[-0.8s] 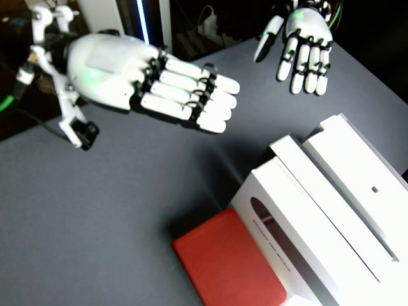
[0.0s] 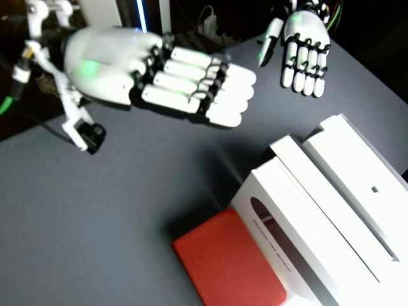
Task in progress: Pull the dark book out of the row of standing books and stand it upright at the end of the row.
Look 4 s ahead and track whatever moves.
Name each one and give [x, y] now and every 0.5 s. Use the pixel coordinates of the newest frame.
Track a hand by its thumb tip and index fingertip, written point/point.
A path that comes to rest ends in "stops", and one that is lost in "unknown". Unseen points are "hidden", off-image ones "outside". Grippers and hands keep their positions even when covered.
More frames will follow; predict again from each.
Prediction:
dark book with white edge: [323, 213] [323, 213] [323, 209] [313, 198] [288, 169] [264, 146] [239, 143] stops
left robot hand: [186, 71]/[255, 78] [256, 71]/[334, 102] [256, 97]/[324, 138] [245, 94]/[305, 129] [219, 69]/[274, 86] [198, 57]/[244, 73] [190, 43]/[233, 62] [203, 96]/[231, 54] [188, 54]/[243, 34]
right robot hand: [261, 65]/[286, 86] [262, 66]/[286, 87] [262, 67]/[285, 88] [262, 68]/[286, 88] [263, 67]/[290, 88] [264, 66]/[292, 88] [264, 66]/[292, 87] [265, 63]/[295, 84] [268, 51]/[313, 68]

